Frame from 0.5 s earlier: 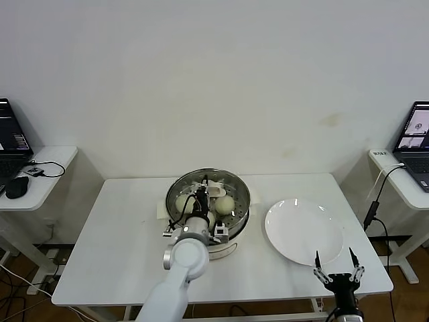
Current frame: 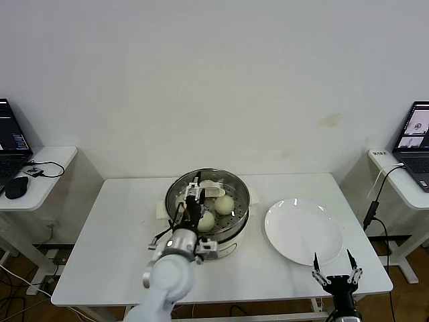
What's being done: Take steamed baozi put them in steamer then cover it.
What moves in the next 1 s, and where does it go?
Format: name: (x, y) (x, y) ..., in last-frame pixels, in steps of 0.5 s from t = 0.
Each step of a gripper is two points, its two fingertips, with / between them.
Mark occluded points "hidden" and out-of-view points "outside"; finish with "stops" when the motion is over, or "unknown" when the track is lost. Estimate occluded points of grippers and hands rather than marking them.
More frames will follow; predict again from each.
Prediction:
robot's left gripper: (205, 172)/(207, 185) (175, 189)/(191, 209) (124, 219)/(155, 227)
robot's right gripper: (350, 250)/(318, 252) (346, 253)/(315, 256) (334, 257)/(304, 262)

